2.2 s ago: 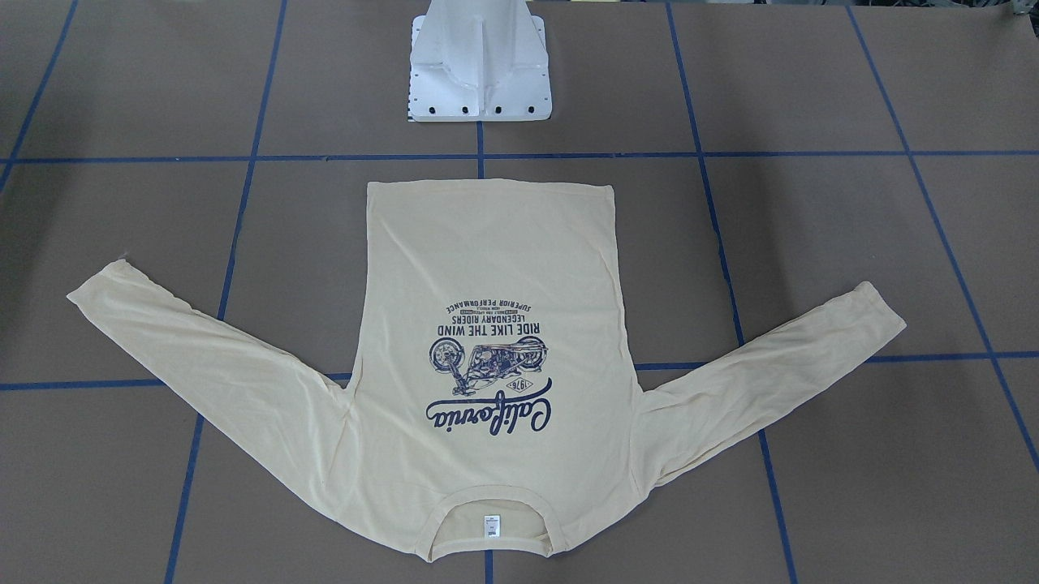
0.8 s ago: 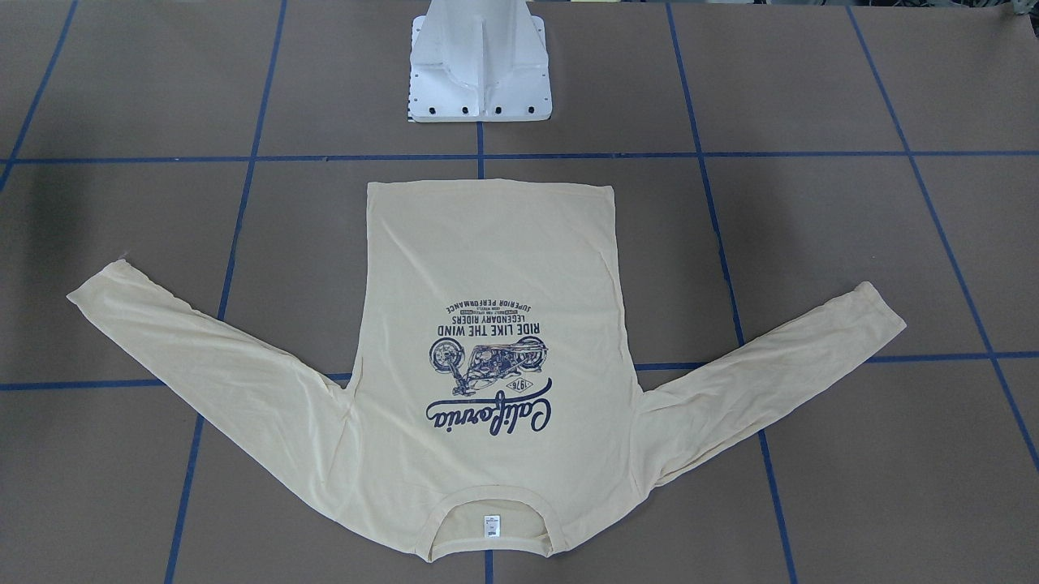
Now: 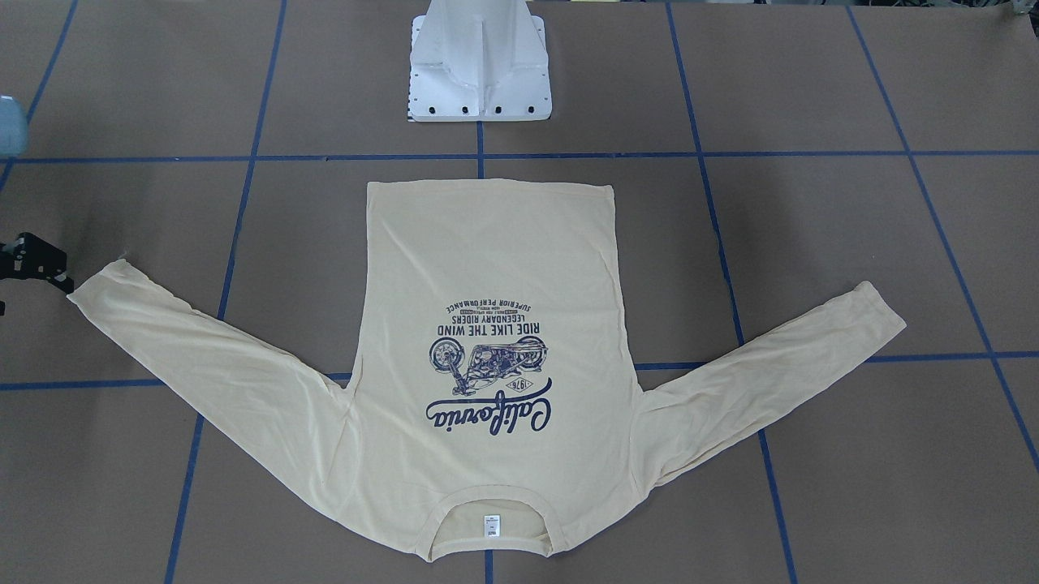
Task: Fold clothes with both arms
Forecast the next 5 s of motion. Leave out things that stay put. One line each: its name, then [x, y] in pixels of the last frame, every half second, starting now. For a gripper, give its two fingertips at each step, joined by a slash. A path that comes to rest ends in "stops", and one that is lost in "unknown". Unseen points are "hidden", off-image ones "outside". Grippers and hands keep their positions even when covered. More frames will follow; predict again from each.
cream long-sleeve printed shirt: [485, 380] [485, 380] [485, 380] [485, 380] [485, 380] [485, 380] [485, 380] [488, 381] [498, 383] [513, 384] [518, 383]
robot's right gripper: [71, 290]/[8, 311] [105, 281]/[46, 303] [113, 285]/[56, 306] [109, 282]/[55, 301] [105, 284]/[63, 299] [99, 292]/[85, 297] [89, 292]/[88, 293] [110, 301]/[109, 301] [199, 324]/[198, 325] [368, 335]/[366, 336] [557, 349]/[555, 350]

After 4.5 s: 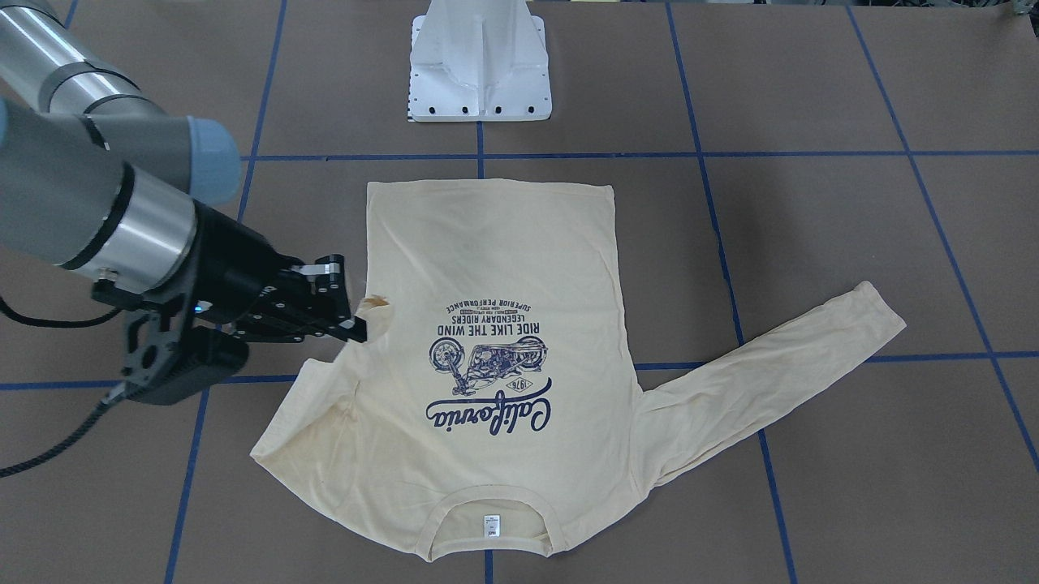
robot's left gripper: outside outside outside outside outside outside outside/[1029, 316] [951, 330]/[899, 329] [922, 316]/[873, 320] [914, 312]/[867, 317] [905, 312]/[865, 316]
robot's right gripper: [355, 334]/[353, 335] [551, 349]/[549, 349] [583, 364]/[582, 365] [591, 382]/[590, 383] [612, 387]/[592, 393] [647, 375]/[581, 387] [601, 378]/[533, 387] [501, 360]/[433, 364] [331, 339]/[259, 348] [281, 338]/[207, 348] [279, 338]/[205, 348]

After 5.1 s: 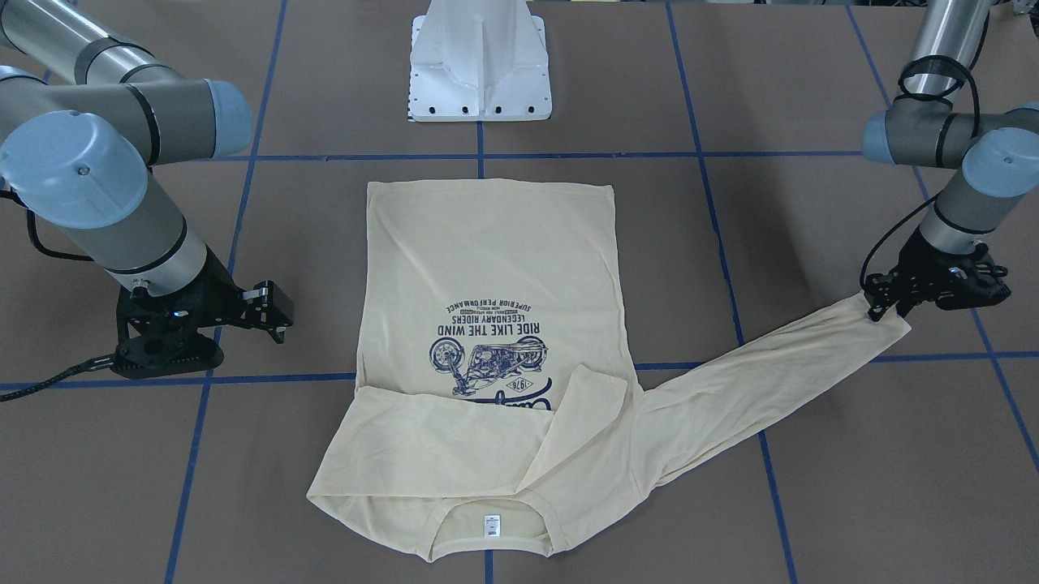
cream long-sleeve printed shirt: [524, 381] [524, 381] [520, 382] [516, 383] [503, 380] [492, 378] stops
robot's left gripper: [897, 315]/[869, 318] [874, 314]/[868, 314] [839, 299]/[838, 299] [787, 329]/[786, 329] [662, 294]/[661, 294] [503, 254]/[502, 254] [470, 282]/[469, 282] [450, 312]/[448, 312] [418, 290]/[417, 290] [414, 297]/[395, 294] [443, 287]/[388, 275]
robot's right gripper: [279, 338]/[205, 348] [273, 336]/[199, 346] [250, 329]/[177, 338] [208, 307]/[137, 315] [185, 295]/[115, 300] [183, 295]/[114, 300] [190, 294]/[122, 299] [200, 294]/[133, 300] [202, 298]/[135, 304] [204, 298]/[137, 304] [225, 295]/[162, 304]

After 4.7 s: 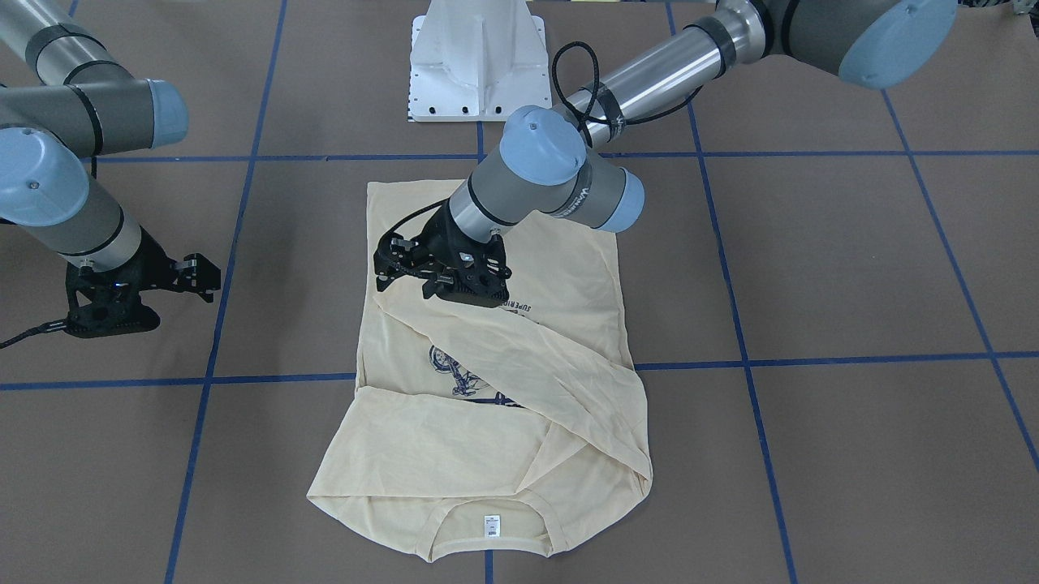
robot's left gripper: [418, 294]/[381, 287] [480, 282]/[427, 270] [553, 263]/[500, 256] [588, 256]/[537, 249] [590, 256]/[539, 249] [590, 256]/[539, 249] [593, 256]/[543, 250] [596, 257]/[546, 251] [597, 257]/[547, 251] [601, 258]/[551, 253] [609, 240]/[561, 240]
robot's right gripper: [210, 297]/[144, 305] [258, 283]/[196, 292] [351, 216]/[295, 222] [401, 171]/[350, 174] [406, 170]/[357, 171] [396, 186]/[346, 185] [396, 186]/[348, 186] [391, 186]/[359, 186] [379, 188]/[373, 188] stops

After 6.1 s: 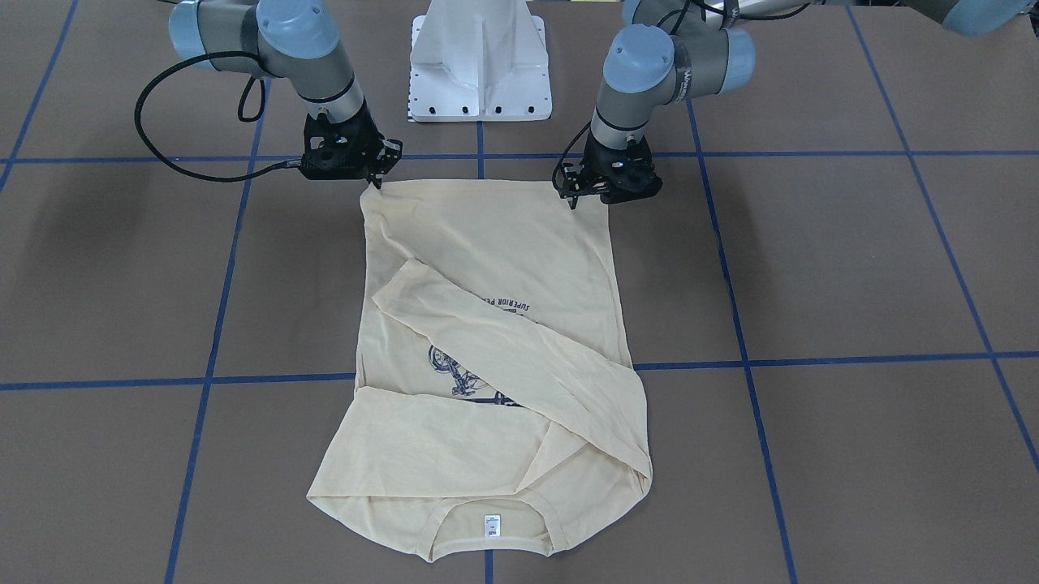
cream long-sleeve printed shirt: [492, 378] [492, 378] [491, 378] [490, 377] [489, 354] [485, 340] [481, 326] [480, 331] [481, 355] [482, 372] [482, 374]
robot's left gripper: [613, 199]/[571, 206] [611, 197]/[574, 203] [597, 197]/[583, 200] [593, 177]/[591, 177] [593, 161]/[591, 161] [581, 136]/[579, 137] [596, 151]/[594, 152] [650, 211]/[647, 212] [655, 275]/[652, 275] [656, 319]/[653, 319] [667, 378]/[664, 378]
robot's right gripper: [378, 186]/[377, 186] [377, 184]/[376, 184] [375, 186]/[374, 186] [373, 187]/[372, 187] [359, 171]/[358, 171] [346, 116]/[346, 116] [337, 132]/[336, 132] [323, 189]/[323, 189] [304, 281]/[304, 281] [319, 364]/[319, 364] [321, 403]/[321, 403]

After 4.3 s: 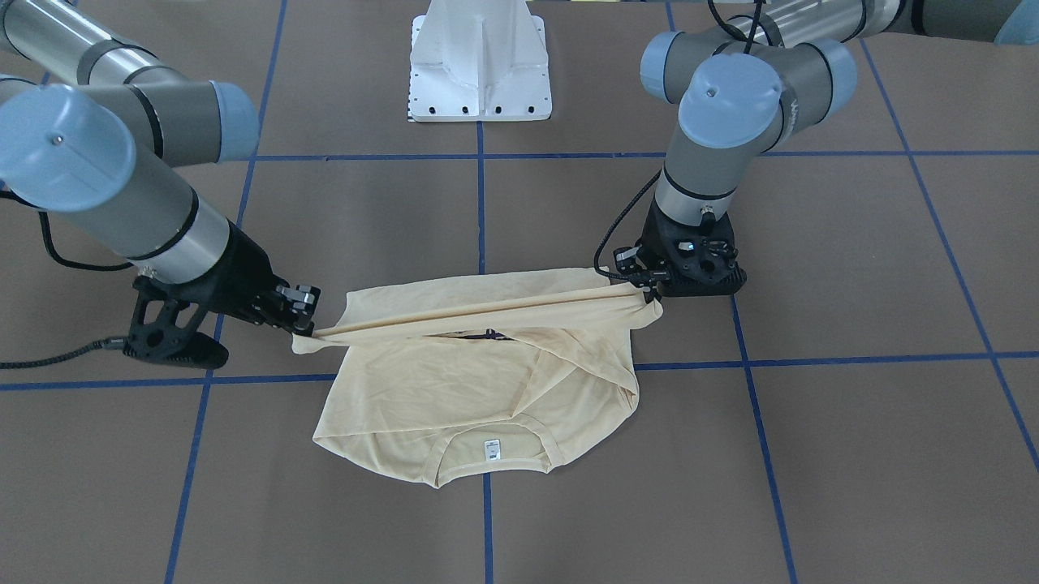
robot's left gripper: [652, 304]/[649, 304] [668, 365]/[665, 365] [649, 392]/[646, 392] [631, 399]/[629, 399] [639, 406]/[637, 407] [633, 407]/[630, 407] [634, 407]/[630, 408] [650, 407]/[626, 411] [676, 399]/[615, 407] [680, 370]/[616, 377] [680, 354]/[616, 361]
robot's right gripper: [311, 340]/[310, 340] [322, 397]/[321, 397] [331, 406]/[330, 406] [341, 403]/[341, 403] [338, 414]/[337, 414] [352, 418]/[351, 418] [357, 419]/[356, 419] [351, 422]/[350, 422] [361, 421]/[331, 420] [363, 375]/[303, 376] [374, 323]/[318, 325]

